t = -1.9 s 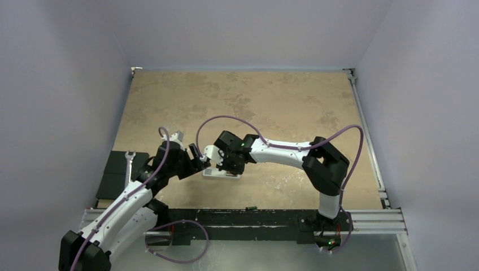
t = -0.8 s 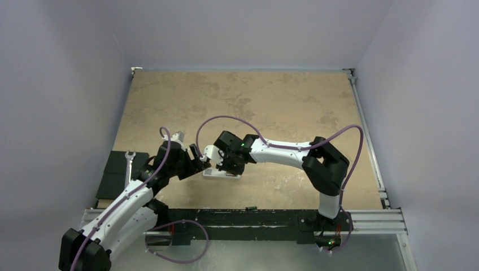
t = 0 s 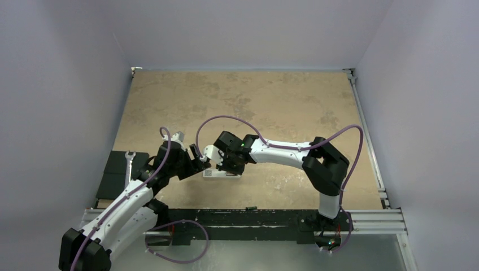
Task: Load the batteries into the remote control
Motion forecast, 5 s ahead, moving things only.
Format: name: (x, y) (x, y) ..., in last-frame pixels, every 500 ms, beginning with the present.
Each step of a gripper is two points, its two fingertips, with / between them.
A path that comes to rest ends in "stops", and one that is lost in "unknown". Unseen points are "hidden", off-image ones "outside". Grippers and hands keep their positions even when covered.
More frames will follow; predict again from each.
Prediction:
robot's left gripper: (196, 170)/(210, 164) (196, 170)/(210, 164) (197, 170)/(210, 164) (198, 171)/(212, 165) (200, 175)/(212, 169) (203, 175)/(212, 171) stops

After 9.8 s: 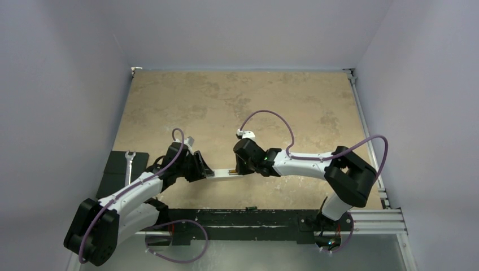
robot's left gripper: (206, 175)/(213, 173) (206, 175)/(213, 173) (206, 175)/(213, 173) (205, 176)/(213, 173) (204, 174)/(212, 171) (204, 174)/(212, 171) (204, 174)/(212, 171) (204, 174)/(212, 171) (206, 167)/(213, 165) (210, 162)/(211, 161) (213, 165)/(214, 165)
robot's right gripper: (236, 170)/(239, 169) (236, 170)/(239, 169) (235, 169)/(238, 168) (234, 168)/(238, 167) (234, 172)/(235, 171) (231, 169)/(232, 169) (231, 169)/(231, 169) (231, 169)/(232, 169) (231, 169)/(232, 168) (240, 181)/(240, 181) (239, 181)/(239, 181)

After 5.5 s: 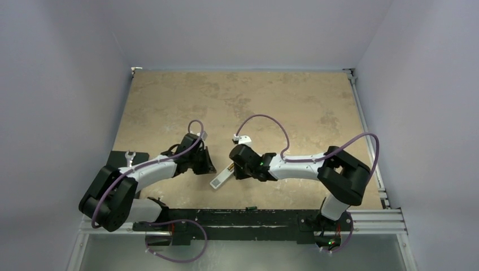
gold and black battery: (231, 167) (228, 163) (225, 164) hidden hidden hidden hidden hidden (222, 178) stops
robot's left gripper: (215, 170)/(216, 170) (217, 178)/(218, 178) (224, 187)/(225, 187) (234, 186)/(234, 186) (241, 182)/(242, 182) (244, 179)/(244, 179) (239, 177)/(242, 177) (228, 172)/(237, 173) (220, 167)/(234, 169) (215, 167)/(229, 170) (214, 167)/(228, 170)
robot's right gripper: (236, 173)/(236, 173) (236, 169)/(236, 169) (236, 163)/(236, 163) (246, 161)/(246, 161) (254, 173)/(257, 172) (255, 183)/(260, 181) (255, 188)/(262, 187) (250, 204)/(258, 202) (248, 213)/(257, 212) (244, 210)/(255, 211) (243, 209)/(254, 210)

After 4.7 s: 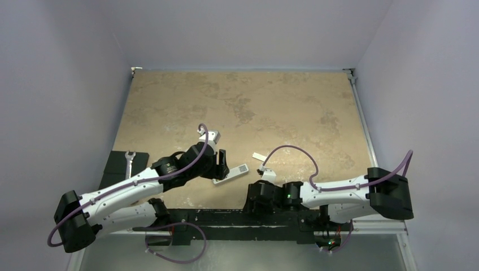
robot's left gripper: (214, 167)/(228, 170) (214, 167)/(228, 170) (214, 167)/(228, 170) (214, 167)/(228, 170) (213, 167)/(228, 171) (213, 167)/(227, 170) (212, 167)/(227, 170) (209, 169)/(224, 172) (203, 173)/(218, 174) (200, 175)/(215, 175) (200, 176)/(214, 175)
robot's right gripper: (244, 210)/(255, 210) (243, 208)/(254, 209) (246, 200)/(257, 201) (243, 197)/(254, 198) (244, 193)/(253, 194) (247, 192)/(251, 193) (245, 188)/(247, 187) (236, 185)/(237, 184) (235, 186)/(236, 184) (234, 192)/(238, 186) (233, 192)/(240, 182)

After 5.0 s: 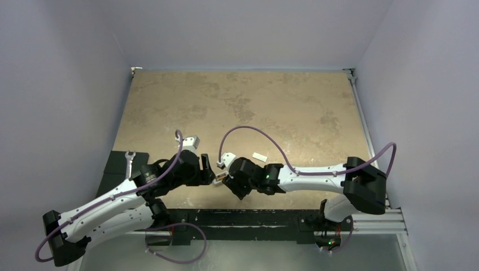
robot's left gripper: (200, 176)/(214, 175) (200, 176)/(215, 175) (200, 176)/(215, 176) (200, 176)/(215, 176) (200, 177)/(215, 176) (198, 180)/(213, 178) (203, 182)/(206, 181) (207, 182)/(208, 182) (215, 176)/(216, 176) (219, 173)/(220, 173) (219, 173)/(220, 173)
robot's right gripper: (233, 192)/(240, 182) (240, 196)/(247, 188) (240, 197)/(246, 190) (240, 195)/(244, 190) (241, 191)/(242, 191) (243, 188)/(243, 188) (239, 177)/(239, 176) (237, 172)/(237, 171) (241, 172)/(241, 171) (242, 173)/(242, 173) (238, 170)/(238, 170)

